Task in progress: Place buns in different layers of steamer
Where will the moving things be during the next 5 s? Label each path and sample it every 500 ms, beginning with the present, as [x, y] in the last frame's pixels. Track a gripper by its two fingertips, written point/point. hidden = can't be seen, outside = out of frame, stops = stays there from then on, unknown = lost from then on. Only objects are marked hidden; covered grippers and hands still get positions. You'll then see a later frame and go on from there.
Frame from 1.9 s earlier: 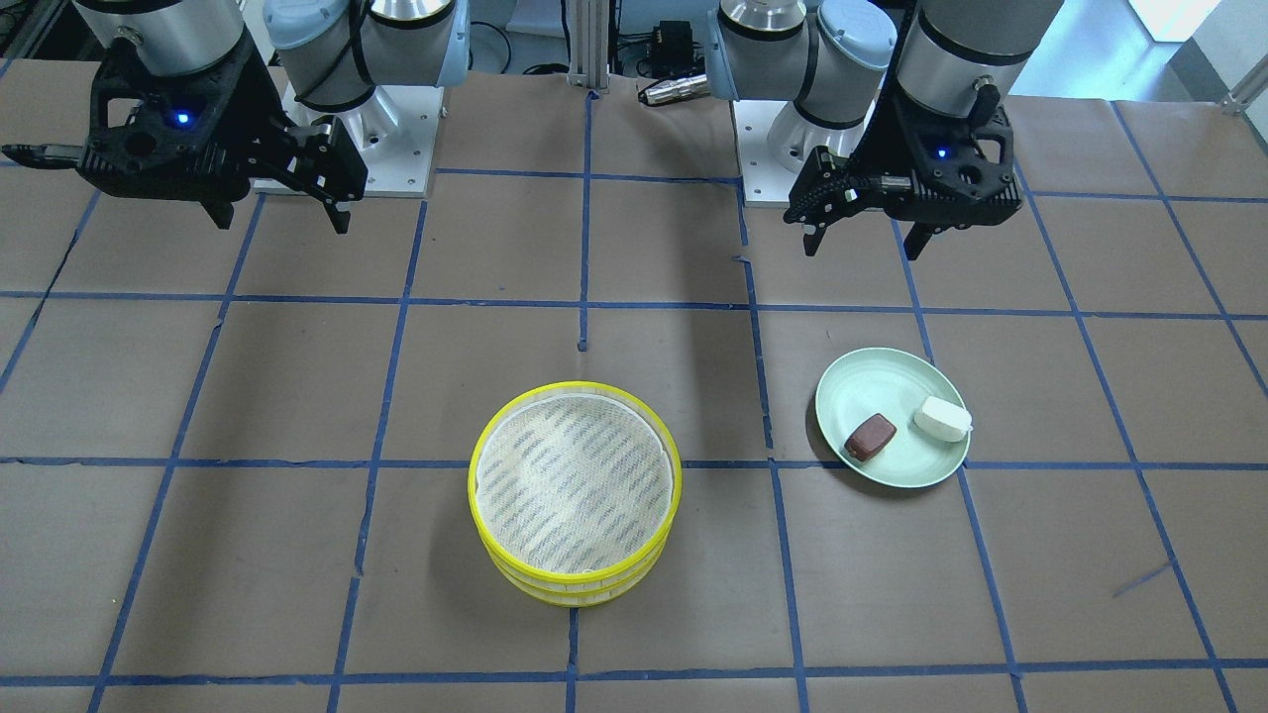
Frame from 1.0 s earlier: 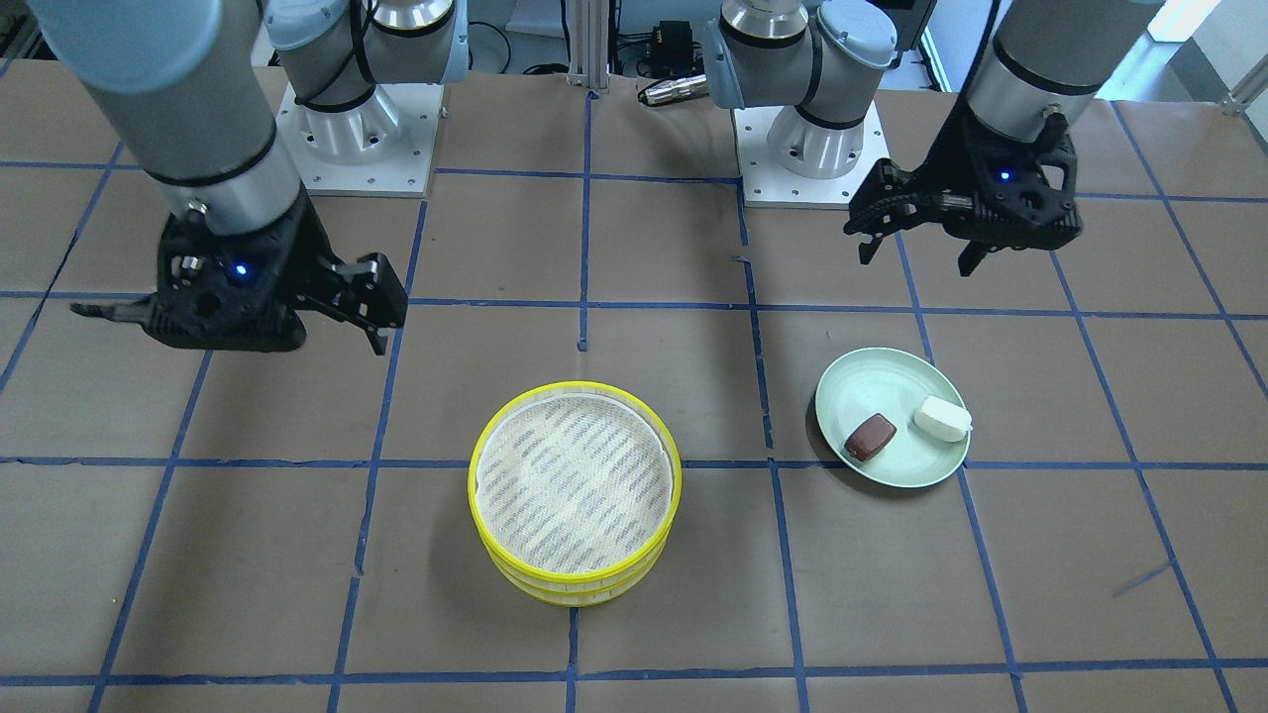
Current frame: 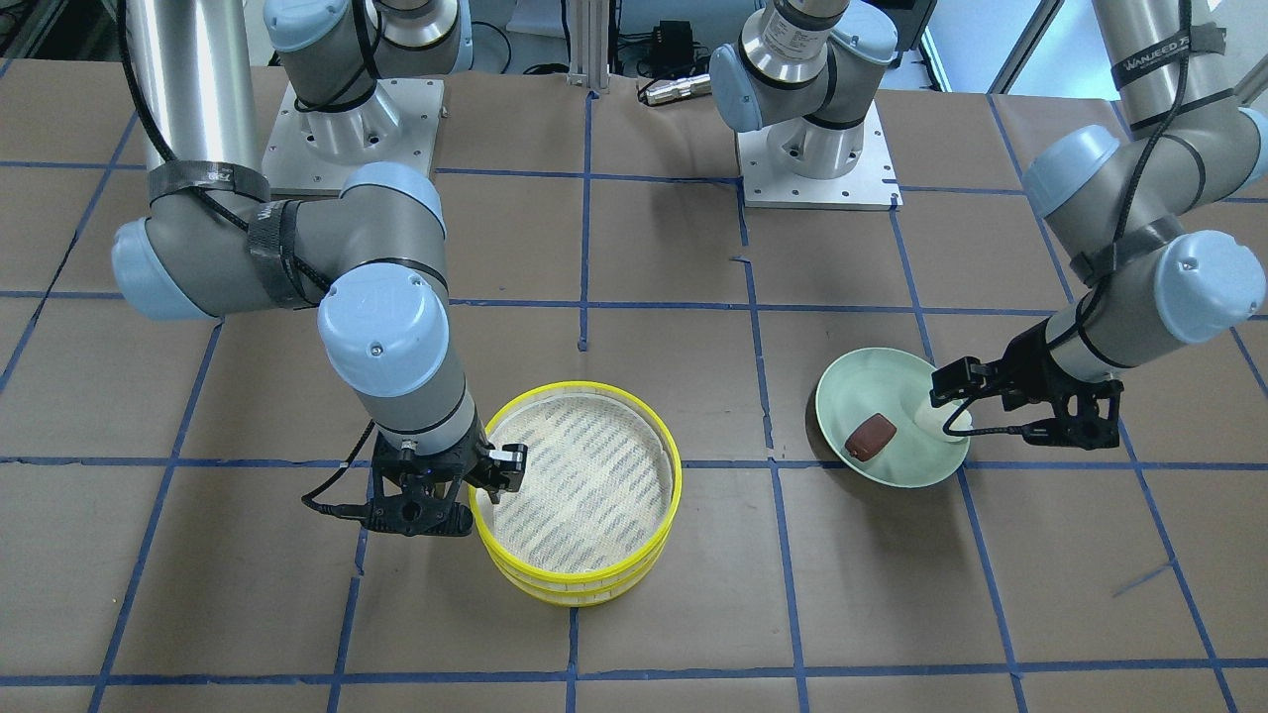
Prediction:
yellow steamer layer with cloth liner: [575, 485] [567, 481] [544, 471] [414, 473] [374, 477] [366, 475] [365, 473] [373, 474] [450, 484] [528, 493] [580, 502]
white bun: [943, 418] [943, 418] [943, 418] [943, 418] [959, 444] [811, 479] [664, 512] [622, 535] hidden hidden hidden
robot's left gripper: [1001, 402]/[935, 399] [972, 396]/[912, 394] [968, 404]/[921, 403] [952, 420]/[950, 420] [968, 428]/[965, 428] [841, 453]/[838, 453] [643, 490]/[641, 489] [595, 490]/[573, 487] [716, 490]/[636, 479] [881, 440]/[807, 429] [915, 425]/[848, 416]
robot's right gripper: [501, 489]/[437, 486] [479, 486]/[470, 486] [445, 461]/[436, 461] [317, 474]/[308, 474] [271, 482]/[261, 483] [259, 480]/[250, 481] [262, 478]/[253, 479] [263, 477]/[254, 478] [304, 474]/[295, 474] [425, 472]/[417, 471] [482, 477]/[474, 476]

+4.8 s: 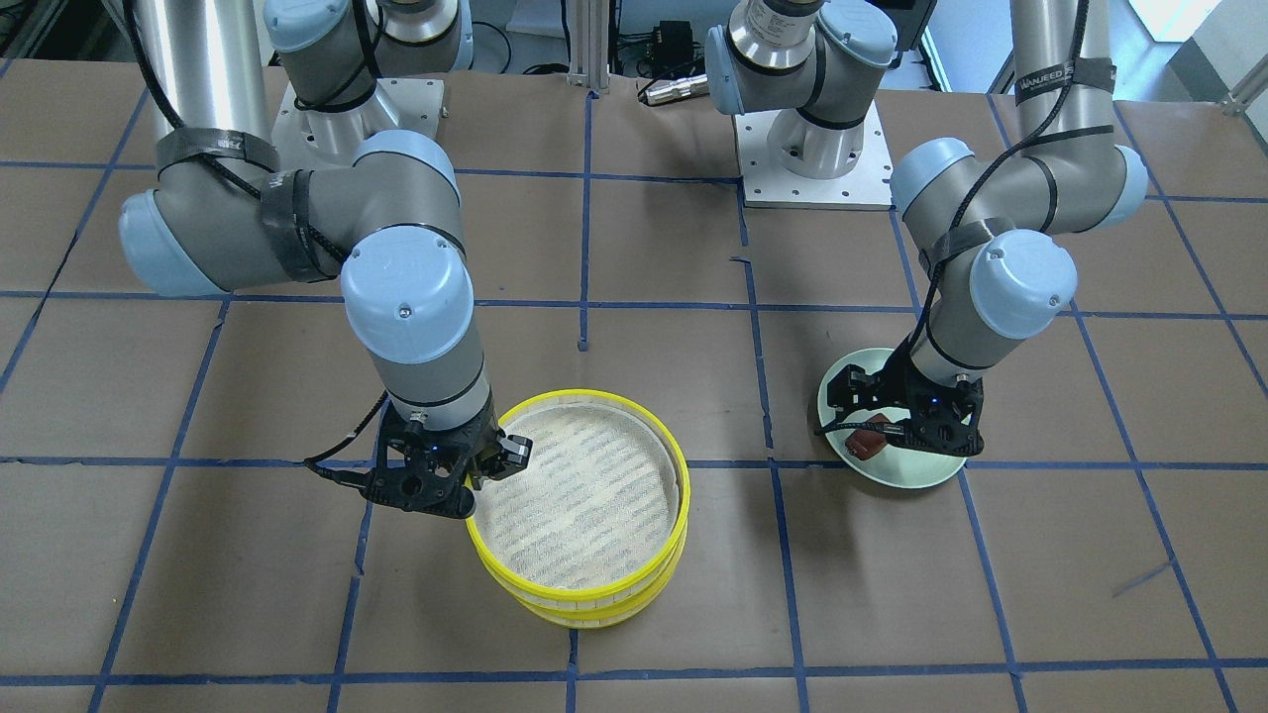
brown bun: [870, 436] [876, 436] [889, 441] [890, 436] [860, 419] [734, 437] [611, 473] [574, 495] [553, 511] stops
robot's left gripper: [908, 426]/[839, 416] [913, 435]/[851, 428] [895, 445]/[874, 443] [903, 423]/[894, 422] [867, 423]/[858, 422] [728, 416]/[719, 416] [611, 476]/[602, 476] [598, 481]/[550, 481] [617, 473]/[539, 473] [738, 416]/[655, 408] [882, 282]/[795, 279]
robot's right gripper: [477, 476]/[469, 474] [483, 483]/[475, 481] [489, 486]/[481, 484] [498, 475]/[491, 474] [505, 470]/[455, 461] [392, 421]/[300, 409] [341, 266]/[238, 261] [343, 250]/[239, 246] stops

